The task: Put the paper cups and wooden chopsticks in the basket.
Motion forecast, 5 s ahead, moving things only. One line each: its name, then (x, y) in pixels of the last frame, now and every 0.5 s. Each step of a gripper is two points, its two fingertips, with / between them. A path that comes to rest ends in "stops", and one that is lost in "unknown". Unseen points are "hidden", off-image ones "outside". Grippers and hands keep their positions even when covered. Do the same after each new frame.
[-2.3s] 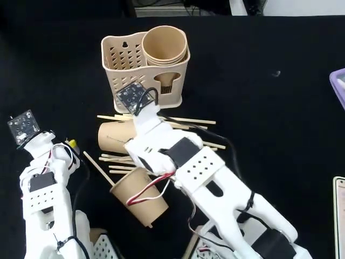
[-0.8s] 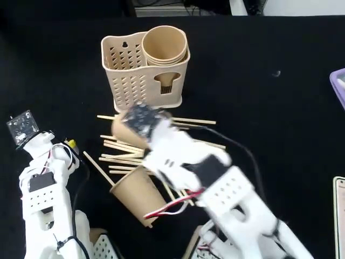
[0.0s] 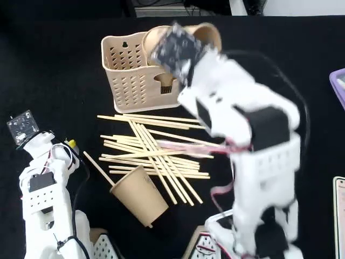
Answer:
brown paper cup: (187, 43) (181, 23) (171, 32) (170, 31) (167, 43) (165, 52) stops
left gripper: (56, 147)/(67, 139) (56, 147)/(67, 139) (56, 147)/(67, 139) (56, 147)/(67, 139) (56, 147)/(67, 139) (56, 147)/(67, 139) (56, 145)/(68, 139) (59, 142)/(74, 140) (84, 154)/(97, 158) (108, 166)/(121, 176) (127, 177)/(139, 190)
right gripper: (190, 54)/(195, 51) (183, 33)/(188, 31) (174, 39)/(178, 37) (170, 38)/(181, 33) (160, 37)/(176, 30) (152, 36)/(172, 27) (161, 42)/(182, 31) (190, 58)/(213, 48) (201, 79)/(222, 70) (211, 100)/(231, 93) (220, 118)/(238, 111)

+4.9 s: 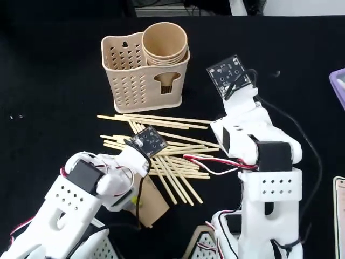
brown paper cup: (139, 196) (141, 196) (146, 192) (147, 190) (145, 191) (144, 192) (143, 193) (147, 191) (158, 183) (154, 186) (160, 185)
left gripper: (127, 176)/(140, 190) (127, 179)/(138, 191) (129, 179)/(137, 188) (130, 177)/(135, 183) (130, 176)/(137, 183) (130, 175)/(141, 186) (131, 173)/(146, 188) (133, 174)/(147, 189) (142, 176)/(151, 187) (126, 161)/(145, 176) (142, 178)/(154, 193)
right gripper: (220, 117)/(238, 111) (219, 119)/(237, 113) (218, 123)/(234, 116) (222, 123)/(238, 119) (224, 126)/(240, 123) (223, 131)/(239, 129) (221, 136)/(237, 134) (220, 139)/(236, 137) stops

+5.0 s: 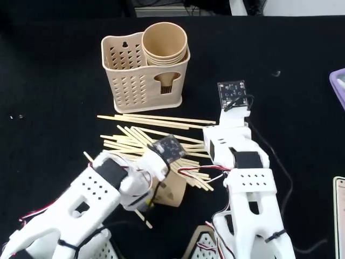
brown paper cup: (160, 185) (163, 170) (161, 162) (146, 167) (129, 165) (124, 145) (131, 97) (141, 41) (135, 23) (144, 27) (152, 31)
wooden chopstick: (169, 159) (171, 156) (173, 152) stops
wooden chopstick: (174, 159) (176, 155) (177, 151) stops
left gripper: (142, 178)/(154, 193) (148, 174)/(154, 182) (151, 172)/(155, 176) (144, 174)/(148, 178) (133, 168)/(136, 172) (128, 148)/(132, 152) (126, 105)/(131, 109) (125, 55)/(131, 58) (128, 35)/(133, 38) (141, 37)/(146, 40) (150, 39)/(155, 43)

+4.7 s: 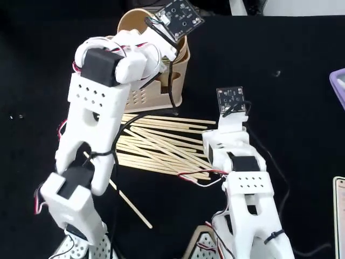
brown paper cup: (148, 31) (155, 31) (162, 40) (164, 49) stops
left gripper: (148, 42)/(153, 45) (152, 38)/(157, 41) (155, 31)/(168, 38) (141, 29)/(164, 38) (110, 61)/(132, 67) (74, 112)/(91, 115) (72, 144)/(89, 144) (77, 152)/(94, 152) (80, 153)/(96, 154) (71, 154)/(87, 152) (58, 155)/(73, 149)
right gripper: (219, 144)/(235, 142) (219, 144)/(235, 142) (219, 144)/(235, 142) (219, 144)/(235, 142) (219, 144)/(235, 142) (219, 144)/(235, 143) (219, 145)/(234, 143) (203, 152)/(218, 147) (185, 164)/(198, 155) (155, 182)/(164, 170) (130, 197)/(138, 184)

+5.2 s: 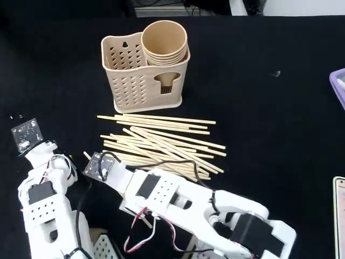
wooden chopstick: (118, 190) (117, 191) (116, 194) (121, 190) (136, 176) (151, 161) (159, 153) (157, 153) stops
right gripper: (125, 202)/(133, 189) (122, 202)/(129, 191) (121, 203)/(124, 198) (124, 198)/(127, 193) (136, 186)/(141, 179) (149, 174)/(155, 165) (153, 166)/(161, 154) (146, 163)/(157, 148) (145, 162)/(156, 146) (146, 161)/(155, 147) (148, 157)/(152, 151)

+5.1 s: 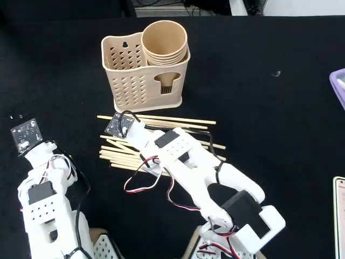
wooden chopstick: (155, 155) (150, 151) (141, 136) (117, 120) (107, 81) (110, 35) (113, 34) (114, 46) (118, 64) stops
wooden chopstick: (153, 158) (148, 153) (140, 139) (122, 124) (112, 85) (112, 39) (114, 38) (112, 47) (123, 79) stops
wooden chopstick: (165, 153) (163, 152) (159, 153) (155, 155) (151, 158) (148, 160) stops
right gripper: (148, 156)/(151, 152) (146, 153)/(149, 148) (138, 139)/(141, 135) (116, 122)/(119, 118) (102, 74)/(106, 71) (100, 19)/(106, 15) (102, 17)/(107, 14) (107, 37)/(122, 32) (125, 50)/(139, 44) (150, 159)/(161, 147) (148, 179)/(156, 166)

